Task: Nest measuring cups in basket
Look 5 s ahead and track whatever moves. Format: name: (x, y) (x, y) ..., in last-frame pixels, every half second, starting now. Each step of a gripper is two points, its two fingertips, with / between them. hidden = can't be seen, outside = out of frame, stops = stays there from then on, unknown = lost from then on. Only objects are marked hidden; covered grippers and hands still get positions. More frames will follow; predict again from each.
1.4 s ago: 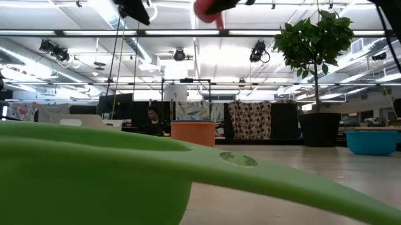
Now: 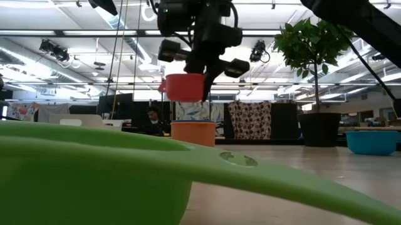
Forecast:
red measuring cup: (184, 88) (187, 98) (189, 108) (193, 112) (195, 111) (187, 111) (190, 111) (184, 114) (186, 114) (184, 114) (183, 120)
orange measuring cup: (193, 135) (193, 135) (193, 135) (196, 135) (199, 135) (190, 134) (192, 135) (186, 134) (188, 134) (186, 135) (184, 135)
dark blue measuring cup: (193, 133) (193, 133) (193, 133) (196, 133) (199, 133) (190, 132) (192, 133) (186, 132) (188, 132) (186, 133) (184, 133)
robot's right gripper: (204, 103)/(202, 102) (210, 110)/(209, 110) (211, 127)/(209, 127) (216, 127)/(212, 127) (219, 127)/(214, 127) (208, 127)/(205, 127) (211, 127)/(200, 126) (208, 113)/(197, 112) (209, 114)/(203, 114) (202, 116)/(201, 116) (205, 123)/(200, 123)

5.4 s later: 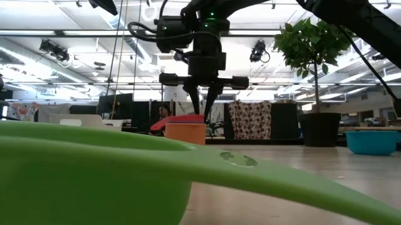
robot's left gripper: (116, 15)/(115, 12) (114, 17)/(112, 14) (94, 24)/(93, 20) (75, 16)/(74, 11) (63, 5)/outside outside outside outside outside outside outside
robot's right gripper: (205, 123)/(199, 122) (212, 101)/(206, 100) (229, 33)/(225, 34) outside outside outside (363, 18)/(361, 19) (378, 66)/(364, 73) (389, 113)/(377, 116) (382, 133)/(372, 135) (381, 138)/(372, 139)

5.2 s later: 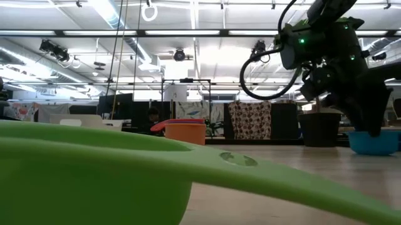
teal measuring cup: (375, 142) (362, 142) (322, 130) (260, 87) (212, 77) (189, 93) (187, 108) (186, 118) (189, 121) (191, 126) (191, 126)
robot's right gripper: (377, 138)/(369, 139) (365, 146)/(361, 146) (343, 138)/(342, 138) (272, 84)/(271, 84) (225, 81)/(224, 81) (202, 98)/(201, 98) (206, 117)/(205, 117) (206, 122)/(201, 122) (208, 118)/(202, 117) (207, 80)/(201, 80) (226, 44)/(224, 45)

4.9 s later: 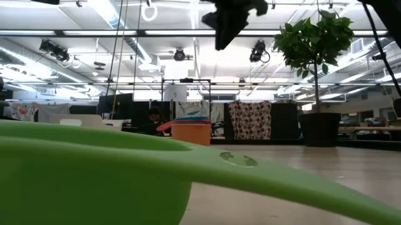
robot's right gripper: (222, 49)/(219, 50) (238, 27)/(236, 28) (250, 25)/(248, 26) (250, 23)/(248, 25) (250, 21)/(249, 23) (253, 11)/(251, 14) (253, 9)/(251, 12) (252, 11)/(250, 14) (251, 14)/(249, 17) (250, 16)/(248, 19) (249, 17)/(247, 20)

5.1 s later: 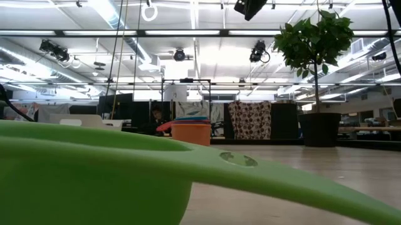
red measuring cup: (190, 130) (190, 130) (190, 130) (190, 130) (190, 130) (190, 130) (190, 130) (193, 130) (203, 129) stops
orange measuring cup: (191, 136) (191, 136) (191, 136) (191, 136) (191, 136) (191, 136) (191, 136) (195, 135) (206, 134) stops
dark blue measuring cup: (191, 133) (191, 133) (191, 133) (191, 133) (191, 133) (191, 133) (191, 133) (195, 133) (205, 132) stops
teal measuring cup: (191, 126) (191, 126) (191, 126) (191, 126) (191, 126) (191, 126) (191, 126) (194, 126) (204, 125) (207, 127) (207, 127)
yellow measuring cup: hidden (42, 39) (191, 60) (203, 55) (182, 83) (185, 94) (189, 104) (194, 114) (203, 120) (208, 123) (208, 123)
robot's left gripper: outside (27, 64)/(28, 63) (179, 75)/(180, 74) (196, 62)/(196, 62) (171, 90)/(172, 90) (188, 106)/(188, 106) (175, 111)/(175, 111) (182, 118)/(182, 118) (186, 119)/(194, 116) (188, 90)/(196, 86) (154, 85)/(160, 81)
robot's right gripper: (250, 18)/(248, 20) (262, 1)/(260, 2) outside outside outside outside outside outside outside outside (244, 37)/(245, 38)

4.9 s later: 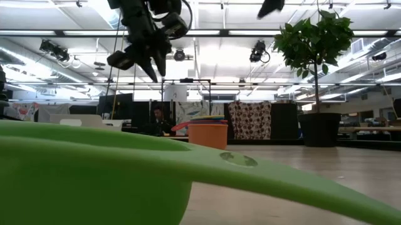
red measuring cup: (206, 131) (206, 131) (206, 131) (206, 131) (207, 131) (210, 131) (214, 131) stops
orange measuring cup: (207, 136) (207, 136) (208, 136) (208, 136) (208, 136) (211, 136) (214, 137) stops
dark blue measuring cup: (207, 134) (207, 134) (208, 134) (208, 134) (208, 134) (211, 134) (214, 134) stops
teal measuring cup: (207, 127) (207, 127) (208, 127) (208, 127) (208, 127) (211, 127) (215, 126) stops
yellow measuring cup: (208, 123) (208, 123) (208, 123) (208, 123) (209, 123) (212, 123) (215, 123) (217, 123) (217, 123) (217, 123) (215, 126)
robot's left gripper: (156, 81)/(163, 77) (149, 111)/(155, 109) (166, 132)/(171, 130) (171, 130)/(176, 129) (176, 129)/(181, 126) (179, 138)/(184, 136) (190, 135)/(195, 132) (190, 135)/(195, 132) (189, 136)/(193, 133) (199, 139)/(203, 136) (206, 133)/(210, 129)
robot's right gripper: (256, 20)/(256, 21) (229, 79)/(230, 80) (229, 97)/(230, 98) (236, 113)/(236, 114) (231, 118)/(232, 119) (226, 120)/(227, 121) (221, 118)/(222, 119) (228, 117)/(229, 118) (244, 130)/(244, 131) (234, 135)/(235, 136) (225, 131)/(225, 131)

